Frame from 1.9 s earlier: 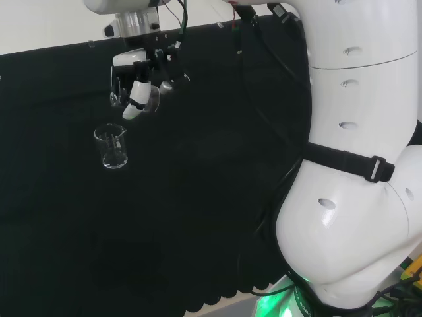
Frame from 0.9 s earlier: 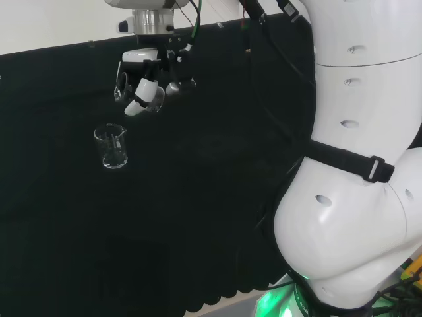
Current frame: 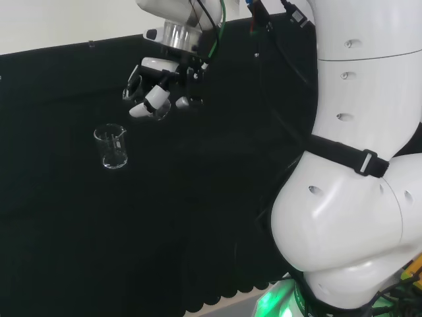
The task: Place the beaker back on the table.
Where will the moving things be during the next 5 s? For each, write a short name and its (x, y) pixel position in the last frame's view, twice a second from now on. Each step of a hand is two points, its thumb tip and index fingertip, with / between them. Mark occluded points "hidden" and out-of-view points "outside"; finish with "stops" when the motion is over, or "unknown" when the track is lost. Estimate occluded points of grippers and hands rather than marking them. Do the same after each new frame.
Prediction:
clear glass beaker: (148, 98) (151, 102) (156, 104) (158, 107) (159, 110) (160, 113) (160, 117) (161, 119) (161, 122) stops
five-fingered robot hand: (132, 113)/(125, 96) (134, 116)/(129, 98) (139, 115)/(134, 98) (140, 117)/(137, 101) (142, 120)/(139, 104) (143, 123)/(140, 108) (142, 125)/(140, 111) (143, 129)/(140, 114) (143, 132)/(141, 117) stops

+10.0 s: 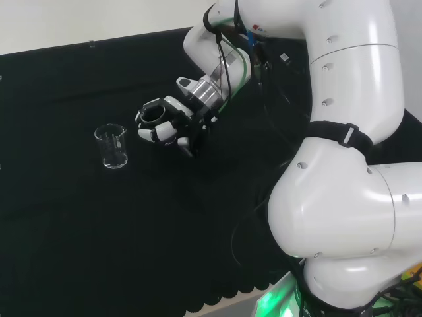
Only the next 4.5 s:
five-fingered robot hand: (140, 132)/(136, 121) (143, 130)/(139, 118) (145, 129)/(140, 113) (144, 130)/(138, 111) (144, 131)/(137, 106) (147, 132)/(139, 106) (146, 134)/(141, 106) (147, 134)/(142, 105) (150, 133)/(146, 102) (157, 130)/(152, 98)

